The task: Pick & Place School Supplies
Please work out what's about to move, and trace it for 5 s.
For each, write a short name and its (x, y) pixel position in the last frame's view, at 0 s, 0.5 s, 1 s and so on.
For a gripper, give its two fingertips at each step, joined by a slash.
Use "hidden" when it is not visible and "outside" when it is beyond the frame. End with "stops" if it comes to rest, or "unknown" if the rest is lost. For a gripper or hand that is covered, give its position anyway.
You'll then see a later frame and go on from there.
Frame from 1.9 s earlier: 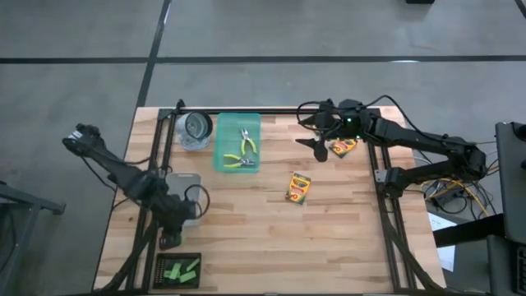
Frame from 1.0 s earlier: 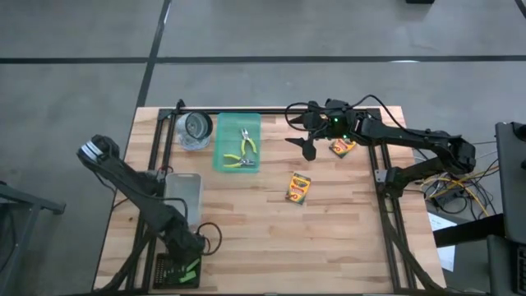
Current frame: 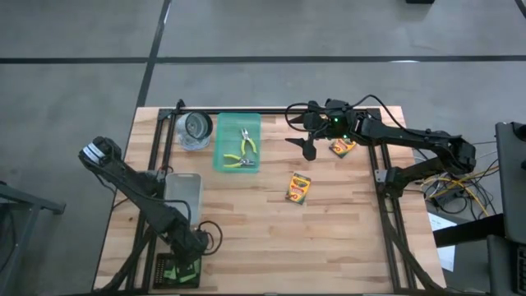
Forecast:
robot's left gripper: (186, 261)/(187, 269) (175, 269)/(176, 277) (203, 240)/(204, 246) (233, 181)/(236, 183) (256, 167)/(258, 170) (272, 168)/(276, 168) (277, 159)/(281, 159) (277, 156)/(282, 157) stops
robot's right gripper: (285, 139)/(287, 123) (285, 139)/(287, 123) (286, 141)/(289, 125) (290, 146)/(293, 132) (290, 150)/(292, 139) (297, 149)/(300, 141) (304, 154)/(305, 150) (308, 152)/(308, 152) (313, 163)/(313, 163) (310, 176)/(310, 176) (310, 190)/(310, 190)

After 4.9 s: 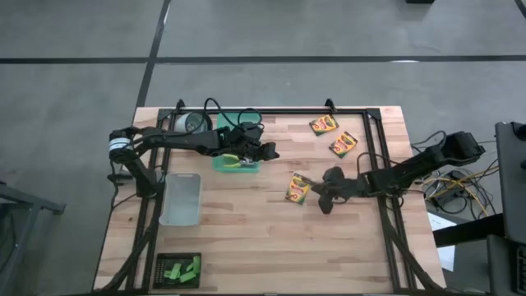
robot's left gripper: (274, 156)/(279, 156) (273, 156)/(278, 156) (272, 157)/(277, 157) (272, 157)/(277, 157) (272, 157)/(277, 157) (272, 157)/(277, 157) (272, 158)/(277, 158) (281, 173)/(286, 173) (285, 172)/(289, 173) (284, 177)/(286, 181) (289, 178)/(290, 182)

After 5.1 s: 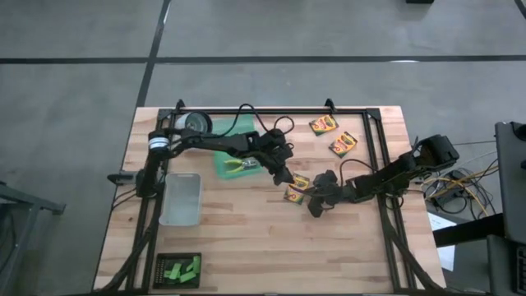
robot's left gripper: (292, 178)/(294, 182) (287, 179)/(292, 182) (287, 183)/(292, 186) (285, 183)/(290, 185) (283, 188)/(289, 189) (277, 187)/(283, 188) (275, 191)/(281, 191) stops
robot's right gripper: (305, 192)/(305, 192) (306, 192)/(306, 192) (306, 192)/(306, 192) (306, 192)/(306, 192) (305, 191)/(305, 191) (303, 193)/(303, 193) (296, 197)/(296, 197) (290, 199)/(290, 199) (288, 199)/(288, 199) (292, 188)/(292, 188) (305, 187)/(305, 187)

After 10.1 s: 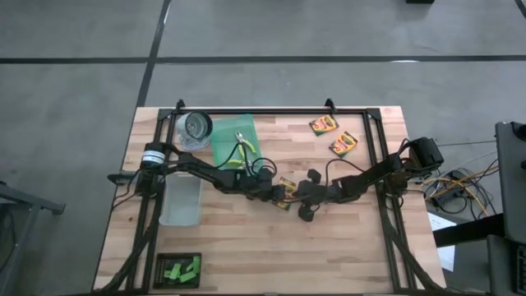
yellow crayon box: (284, 194) (285, 193) (285, 193) (285, 193) (283, 191) (272, 178) (262, 165) (249, 158) (225, 173) (202, 187) (186, 192)
robot's left gripper: (280, 197)/(286, 197) (282, 197)/(284, 197) (282, 197)/(284, 197) (282, 196)/(284, 196) (283, 196)/(285, 196) (286, 194)/(287, 194) (289, 177)/(290, 177) (245, 158)/(246, 157) (232, 176)/(233, 176) (201, 192)/(202, 192) (182, 193)/(184, 193)
robot's right gripper: (292, 195)/(292, 195) (292, 195)/(292, 195) (291, 191)/(291, 191) (304, 179)/(304, 179) (321, 171)/(321, 171) (330, 169)/(330, 169) (331, 168)/(331, 168) (331, 168)/(331, 168) (331, 167)/(331, 167) (333, 161)/(333, 161) (333, 159)/(333, 159)

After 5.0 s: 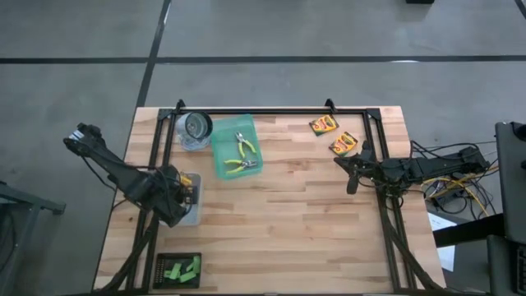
yellow crayon box: (186, 192) (188, 200) (189, 203) (190, 206) stops
robot's left gripper: (182, 193)/(184, 193) (188, 202)/(190, 202) (189, 209)/(192, 209) (187, 210)/(193, 210) (179, 207)/(191, 208) (182, 204)/(193, 203) (194, 146)/(199, 146) (211, 129)/(220, 131) (246, 112)/(254, 115) (260, 116)/(267, 120) (261, 115)/(268, 119)
robot's right gripper: (333, 159)/(333, 159) (333, 160)/(333, 160) (333, 161)/(333, 161) (333, 161)/(333, 161) (333, 161)/(333, 161) (331, 162)/(331, 162) (335, 154)/(335, 154) (332, 149)/(332, 149) (327, 135)/(327, 135) (322, 118)/(322, 118) (318, 123)/(318, 123)

